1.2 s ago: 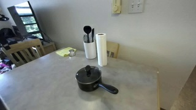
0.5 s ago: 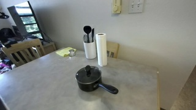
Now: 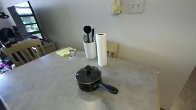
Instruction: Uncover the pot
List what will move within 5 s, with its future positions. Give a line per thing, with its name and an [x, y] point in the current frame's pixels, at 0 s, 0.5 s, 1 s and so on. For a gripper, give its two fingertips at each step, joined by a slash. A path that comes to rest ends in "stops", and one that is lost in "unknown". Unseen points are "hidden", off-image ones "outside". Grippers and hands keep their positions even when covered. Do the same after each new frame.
glass lid with black knob: [88, 75] [88, 75] [88, 75] [88, 75] [88, 75] [88, 75] [88, 75] [88, 75] [88, 75] [88, 75] [85, 72]
robot gripper: [1, 47]/[9, 47] [2, 47]/[10, 47] [14, 50]/[23, 49] [24, 51]/[34, 50] [40, 51]/[52, 49] [56, 51]/[69, 49] [63, 53]/[76, 51] [76, 57]/[90, 56] [81, 64]/[95, 63] [81, 67]/[94, 68] [78, 65]/[89, 66]

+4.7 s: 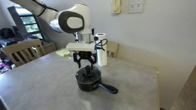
glass lid with black knob: [88, 75] [82, 69] [77, 63] [70, 59] [60, 67] [55, 76] [46, 81] [47, 80] [53, 78] stops
robot gripper: [80, 68]/[92, 69] [76, 63]/[85, 64] [72, 59]/[79, 58] [68, 55]/[72, 54] [57, 62]/[60, 62] [52, 70]/[53, 71] [44, 75]/[47, 77] [45, 75]/[48, 76] [52, 72]/[53, 74] [51, 69]/[53, 72] [49, 63]/[51, 66]

